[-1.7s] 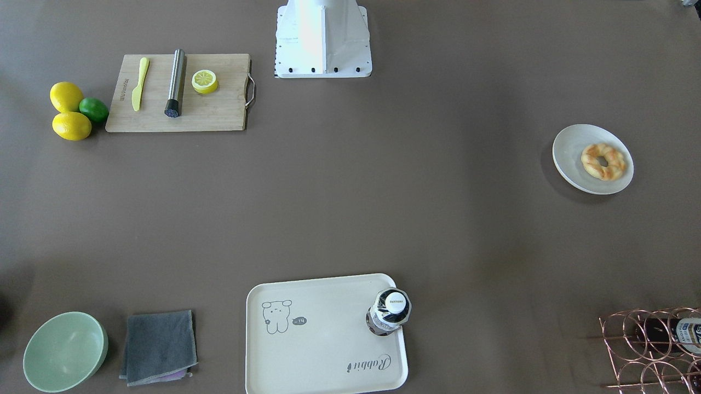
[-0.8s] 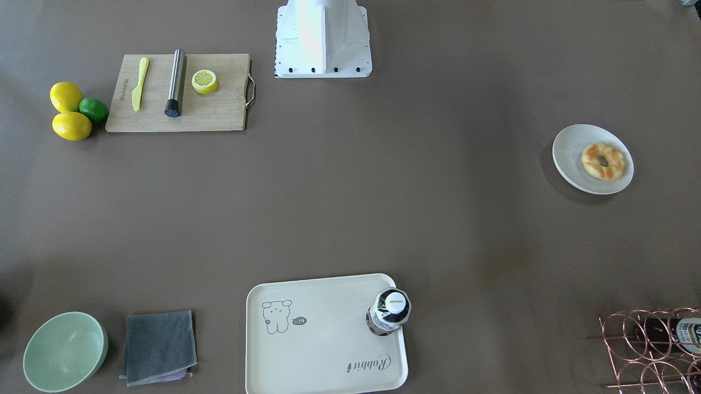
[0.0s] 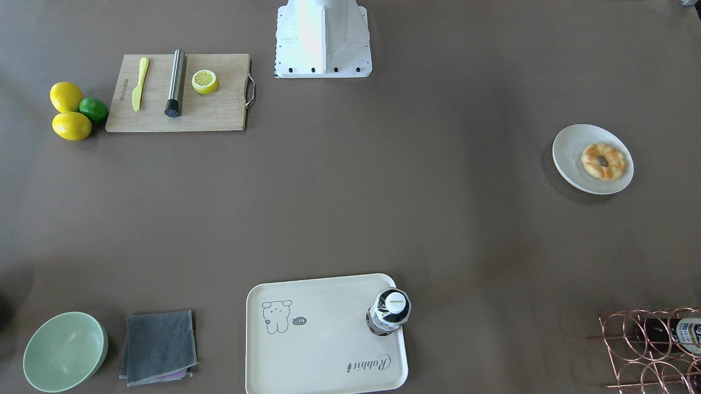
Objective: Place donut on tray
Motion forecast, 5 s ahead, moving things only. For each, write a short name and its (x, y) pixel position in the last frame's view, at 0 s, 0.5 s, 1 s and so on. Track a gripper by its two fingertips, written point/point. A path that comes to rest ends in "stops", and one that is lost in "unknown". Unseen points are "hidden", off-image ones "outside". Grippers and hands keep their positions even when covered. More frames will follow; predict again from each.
robot's left gripper: outside outside outside outside outside outside outside outside outside/(666, 131) (662, 143)/(633, 141) (653, 144)/(628, 142)

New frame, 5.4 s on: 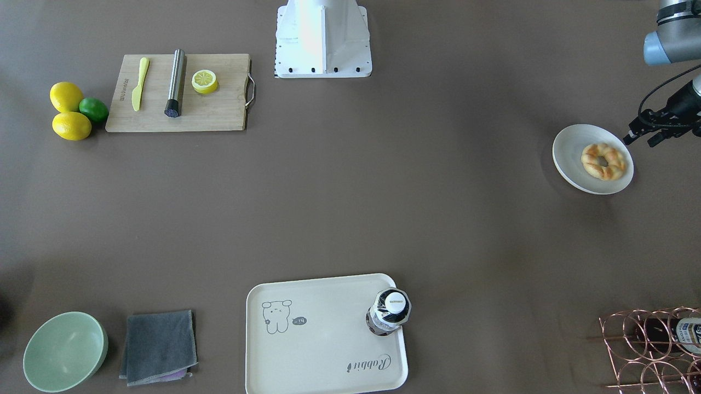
white round plate: (593, 160) (593, 160) (593, 160) (590, 154) (586, 148) (583, 142) (513, 140) (435, 139) (381, 136) (350, 131) (326, 127)
golden twisted donut: (603, 161) (603, 161) (603, 161) (600, 157) (597, 152) (593, 147) (525, 146) (451, 145) (398, 142) (368, 136) (344, 131)
robot's left gripper: (647, 147)/(624, 145) (640, 149)/(620, 148) (634, 151)/(620, 149) (624, 152)/(619, 152) (613, 151)/(612, 151) (620, 140)/(619, 140) (605, 121)/(604, 121) (504, 127)/(503, 127) (422, 121)/(420, 121) (397, 115)/(395, 115) (373, 109)/(372, 109)
robot's right gripper: outside outside outside outside outside outside outside outside outside (66, 157)/(22, 174) (162, 155)/(121, 170)

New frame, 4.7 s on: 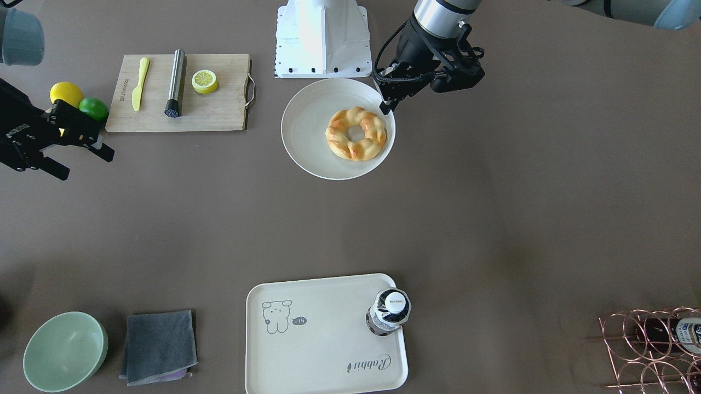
white round plate: (338, 129) (318, 126) (299, 124) (295, 123) (295, 126) (295, 129) (295, 131) (292, 132) (283, 147) (270, 177) (256, 208)
golden twisted donut: (356, 134) (336, 130) (317, 127) (312, 126) (312, 130) (312, 133) (312, 133) (307, 134) (295, 150) (281, 182) (267, 214)
robot's left gripper: (386, 112)/(385, 112) (366, 108)/(365, 108) (343, 104)/(342, 104) (338, 103)/(337, 104) (337, 104)/(336, 105) (340, 110)/(338, 110) (339, 111)/(338, 111) (341, 108)/(332, 111) (350, 102)/(316, 108) (361, 110)/(323, 116) (375, 114)/(338, 122)
robot's right gripper: (110, 157)/(67, 175) (185, 150)/(145, 166) (233, 145)/(195, 158) (247, 133)/(210, 145) (260, 123)/(225, 135) (256, 124)/(234, 132) (245, 130)/(244, 130) (244, 131)/(243, 131) (236, 139)/(234, 139) (223, 150)/(222, 150) (204, 183)/(203, 182)

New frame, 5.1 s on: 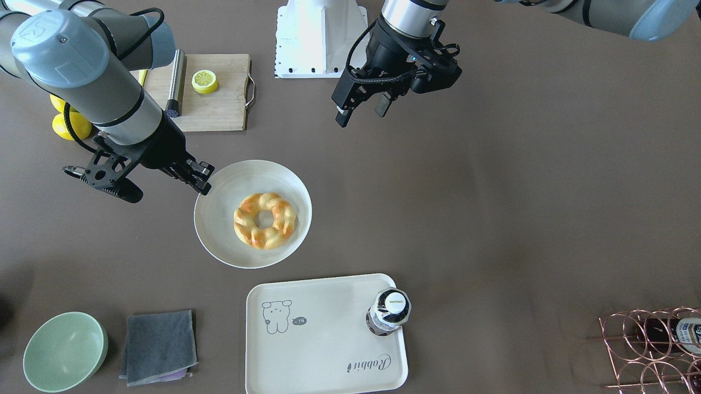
white round plate: (253, 213) (273, 259) (293, 304) (298, 330) (296, 336) stops
golden twisted donut: (264, 220) (283, 265) (303, 311) (309, 336) (305, 343) (302, 345) stops
robot's left gripper: (378, 116)/(341, 124) (394, 127)/(360, 136) (402, 134)/(369, 144) (404, 140)/(371, 151) (407, 145)/(375, 156) (415, 140)/(383, 151) (490, 139)/(458, 148) (618, 149)/(577, 156) outside outside outside
robot's right gripper: (207, 191)/(206, 191) (242, 253)/(241, 252) (254, 289)/(253, 288) (259, 303)/(258, 302) (264, 311)/(248, 303) (275, 298)/(239, 281) (190, 242)/(147, 231) (73, 205)/(19, 199) outside outside outside

